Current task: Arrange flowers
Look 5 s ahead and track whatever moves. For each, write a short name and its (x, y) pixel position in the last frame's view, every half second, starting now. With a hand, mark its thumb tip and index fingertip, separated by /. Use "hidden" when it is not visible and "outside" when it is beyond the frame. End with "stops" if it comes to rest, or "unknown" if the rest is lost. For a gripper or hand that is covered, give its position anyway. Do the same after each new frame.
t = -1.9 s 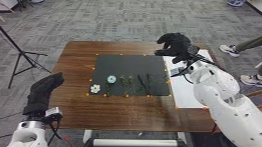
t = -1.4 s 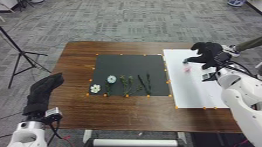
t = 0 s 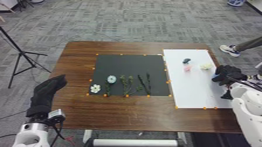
small blue flower: (215, 77) (209, 69) (174, 53) (133, 63) (117, 67) (119, 72) (120, 75) stops
left robot hand: (66, 82)/(65, 75) (63, 82)/(62, 75) (59, 82)/(57, 74) (59, 80)/(58, 73) (62, 79)/(61, 72) (64, 79)/(62, 72) (65, 79)/(63, 71) stops
right robot hand: (212, 80)/(216, 73) (207, 69)/(209, 65) (172, 54)/(174, 49) (132, 63)/(131, 58) (116, 68)/(115, 63) (119, 73)/(117, 68) (120, 75)/(117, 70) (120, 76)/(117, 71) (118, 75)/(118, 69) (122, 63)/(122, 51) (153, 57)/(152, 44)

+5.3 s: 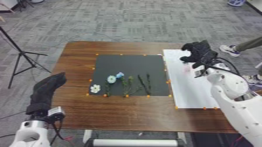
pink flower: (187, 69) hidden hidden hidden hidden (157, 68) (141, 74) (133, 73) (134, 76) (136, 75) (136, 75)
right robot hand: (180, 59)/(182, 49) (183, 63)/(183, 55) (185, 67)/(184, 61) (188, 71)/(186, 67) (172, 68)/(170, 65) (156, 67)/(154, 64) (140, 73)/(138, 69) (133, 73)/(131, 69) (134, 75)/(132, 71) (132, 72)/(132, 65) (146, 57)/(147, 47)

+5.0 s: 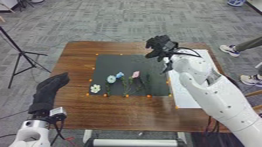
large cream flower: hidden hidden hidden (205, 65) (200, 59) (194, 54) (177, 58) (156, 65) (144, 69) (145, 69) (146, 71)
right robot hand: (146, 57)/(147, 47) (166, 62)/(168, 53) (187, 68)/(189, 59) (203, 71)/(204, 62) (198, 62)/(198, 56) (194, 54)/(192, 50) (176, 57)/(174, 53) (155, 63)/(152, 60) (143, 67)/(140, 63) (144, 68)/(142, 63) (146, 68)/(146, 62)

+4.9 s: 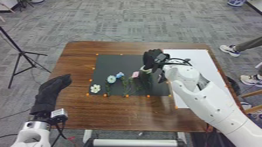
large cream flower: (146, 70) (145, 75) stops
dark teal flower: (187, 61) hidden hidden hidden (187, 61) (187, 63) (182, 57) (165, 64) (156, 76) (156, 82) (154, 84)
right robot hand: (145, 69)/(144, 63) (153, 62)/(153, 56) (161, 54)/(163, 47) (172, 59)/(173, 52) (182, 65)/(183, 57) (185, 65)/(186, 59) (180, 58)/(181, 54) (164, 65)/(164, 60) (156, 77)/(155, 72) (156, 83)/(156, 78) (154, 80)/(157, 72)

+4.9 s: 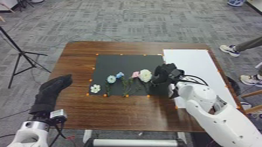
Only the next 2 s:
left robot hand: (72, 81)/(71, 74) (72, 81)/(71, 74) (62, 73)/(60, 66) (59, 63)/(55, 57) (63, 64)/(59, 58)
right robot hand: (152, 82)/(155, 75) (159, 72)/(163, 63) (186, 48)/(183, 41) (196, 52)/(200, 47) (199, 59)/(202, 55)

